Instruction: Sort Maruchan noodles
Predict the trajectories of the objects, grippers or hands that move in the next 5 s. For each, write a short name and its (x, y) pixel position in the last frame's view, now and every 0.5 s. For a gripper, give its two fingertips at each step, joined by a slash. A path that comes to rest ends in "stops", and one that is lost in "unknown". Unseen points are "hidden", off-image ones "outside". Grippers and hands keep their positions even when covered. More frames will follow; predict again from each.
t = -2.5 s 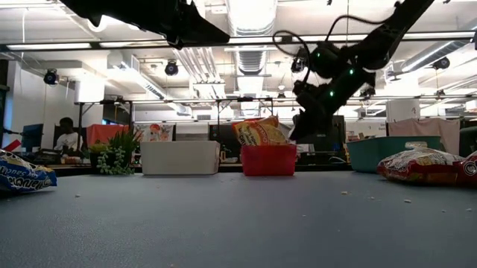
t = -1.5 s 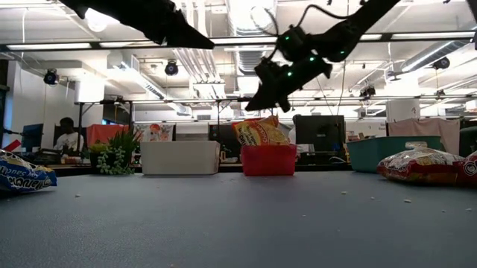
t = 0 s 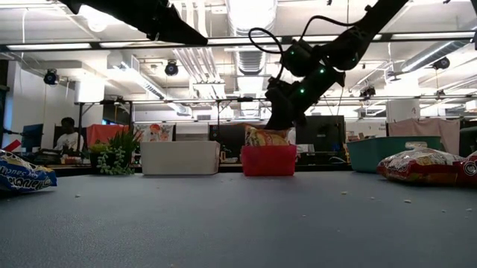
red noodle packet: (423, 167) (423, 167) (423, 167) (423, 167) (425, 169) (349, 171) (282, 172) (254, 172) (258, 171) (259, 169) (258, 161)
robot's left gripper: (206, 43)/(206, 43) (207, 42)/(207, 42) (207, 42)/(207, 42) (207, 42)/(207, 42) (207, 42)/(207, 42) (207, 42)/(207, 42) (211, 48)/(211, 48) (214, 135)/(214, 135) (213, 177)/(213, 177) (208, 191)/(208, 191) (208, 192)/(208, 192)
robot's right gripper: (264, 136)/(264, 136) (278, 105)/(278, 105) (358, 116)/(358, 116) (454, 147)/(454, 147) (318, 91)/(318, 91) (450, 152)/(450, 152) (299, 91)/(299, 91) (341, 144)/(341, 144) (308, 144)/(313, 154) (273, 138)/(287, 171) (252, 138)/(261, 172)

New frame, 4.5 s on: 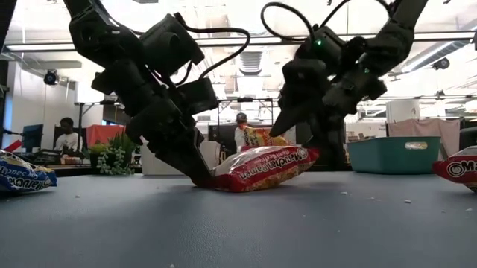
red noodle packet: (259, 169) (258, 161) (252, 151) (245, 132) (225, 101) (209, 106) (201, 123) (194, 138) (191, 145) (191, 148) (191, 150)
robot's left gripper: (208, 191)/(208, 191) (208, 192)/(208, 192) (204, 183)/(204, 183) (194, 95)/(194, 95) (164, 24)/(164, 24) (156, 20)/(156, 20) (148, 15)/(148, 15) stops
robot's right gripper: (273, 138)/(287, 171) (252, 138)/(261, 172) (254, 145)/(258, 162) (247, 116)/(250, 132) (222, 91)/(227, 98) (204, 97)/(208, 95) (202, 124)/(205, 119) (203, 132)/(207, 124) (197, 124)/(200, 116) (188, 125)/(188, 125) (188, 135)/(188, 135)

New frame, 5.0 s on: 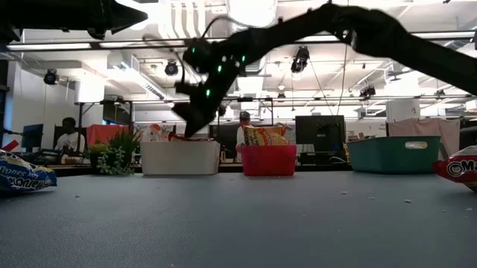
blue noodle packet: (19, 173) (19, 173) (19, 173) (25, 175) (31, 177) (147, 170) (162, 170) stops
robot's left gripper: (149, 17)/(149, 17) (157, 27)/(157, 27) (161, 56)/(161, 56) (22, 95)/(22, 95) (18, 165)/(18, 165) (114, 126)/(114, 126) (139, 142)/(139, 142) (140, 153)/(140, 153) (138, 172)/(138, 172) (136, 163)/(136, 163) (124, 166)/(124, 166)
robot's right gripper: (188, 135)/(188, 135) (194, 101)/(194, 101) (207, 92)/(207, 92) (231, 82)/(231, 82) (234, 83)/(234, 83) (236, 88)/(236, 88) (237, 91)/(241, 97) (232, 109)/(244, 124) (228, 110)/(240, 129) (219, 135)/(235, 158) (205, 144)/(220, 169)

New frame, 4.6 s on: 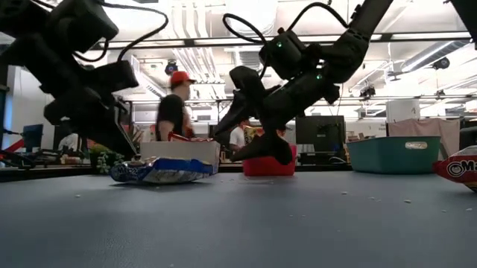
blue noodle packet: (162, 170) (164, 170) (166, 170) (168, 170) (167, 168) (168, 165) (170, 156) (169, 157) (168, 157) (168, 156) (179, 130)
robot's left gripper: (133, 157)/(133, 157) (127, 170)/(127, 170) (124, 184)/(124, 184) (129, 183)/(129, 183) (129, 182)/(129, 182) (128, 169)/(128, 169) (140, 125)/(138, 121) (148, 126)/(152, 121) (162, 145)/(166, 141) (165, 148)/(167, 145) (166, 137)/(167, 135)
robot's right gripper: (216, 135)/(231, 159) (198, 147)/(213, 173) (184, 145)/(198, 172) (184, 163)/(198, 185) (186, 166)/(195, 181) (189, 162)/(195, 173) (193, 163)/(198, 170) (192, 165)/(197, 171) (188, 162)/(193, 167) (188, 162)/(193, 168) (191, 148)/(197, 157)

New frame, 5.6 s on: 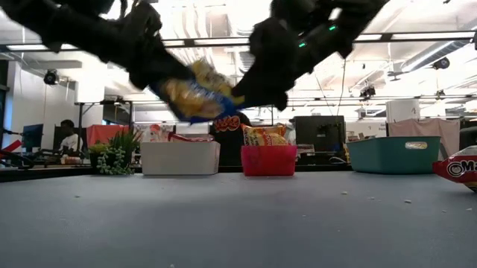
blue noodle packet: (195, 92) (242, 94) (289, 97) (335, 100) (359, 102) (368, 108) (367, 110) (372, 128) (375, 140) stops
robot's left gripper: (191, 83)/(193, 78) (241, 58)/(246, 55) (282, 71)/(289, 69) (318, 86)/(327, 83) (339, 94)/(348, 90) (346, 101)/(354, 95) (348, 103)/(356, 97) (347, 105)/(358, 96) (345, 118)/(355, 115) (345, 123)/(347, 123) (348, 113)/(348, 113)
robot's right gripper: (232, 97)/(235, 109) (290, 47)/(285, 58) outside/(316, 7) outside outside outside outside/(333, 0) outside/(332, 0) outside/(333, 2) outside/(333, 2) outside/(330, 11)

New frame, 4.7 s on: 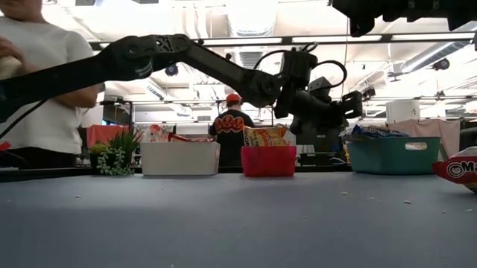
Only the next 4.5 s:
blue noodle packet: (375, 140) (375, 140) (375, 140) (375, 140) (375, 140) (376, 140) (380, 141) (384, 142) (388, 143) (388, 143)
robot's left gripper: (348, 119)/(348, 119) (338, 79)/(338, 79) (304, 46)/(304, 46) (268, 19)/(268, 19) (234, 0)/(234, 0) (234, 2)/(234, 2) (234, 6)/(234, 6) (234, 8)/(234, 8) (233, 13)/(233, 13) (201, 34)/(201, 34)
robot's right gripper: outside/(333, 2) (341, 2)/(330, 15) (341, 9)/(333, 20) (326, 69)/(328, 72) (331, 110)/(331, 110) (342, 139)/(342, 139) (349, 131)/(349, 131) (366, 133)/(366, 133) (360, 124)/(360, 124) (334, 78)/(334, 78)

